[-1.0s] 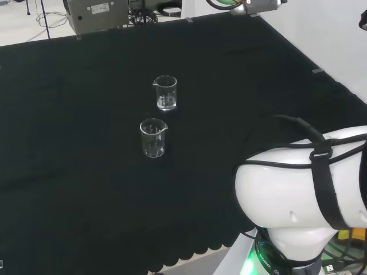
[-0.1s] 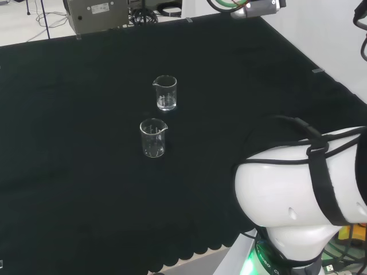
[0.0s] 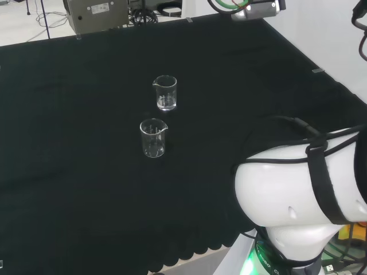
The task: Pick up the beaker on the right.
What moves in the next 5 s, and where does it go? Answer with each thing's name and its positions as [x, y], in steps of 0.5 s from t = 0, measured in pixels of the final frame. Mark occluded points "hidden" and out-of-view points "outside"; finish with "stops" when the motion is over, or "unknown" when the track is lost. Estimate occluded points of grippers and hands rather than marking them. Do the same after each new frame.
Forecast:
robot's hand: outside outside [200, 18] [204, 33] [190, 44] [173, 61] [170, 70] [170, 78] [167, 80] [165, 85] [158, 84]

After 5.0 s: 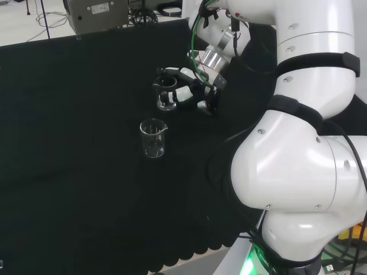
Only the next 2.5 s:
glass beaker with clear liquid: [166, 93] [165, 94] [167, 90] [170, 86] [178, 78] [182, 73]
robot's hand: [158, 84] [159, 88] [158, 93] [160, 78] [167, 68] [177, 77]

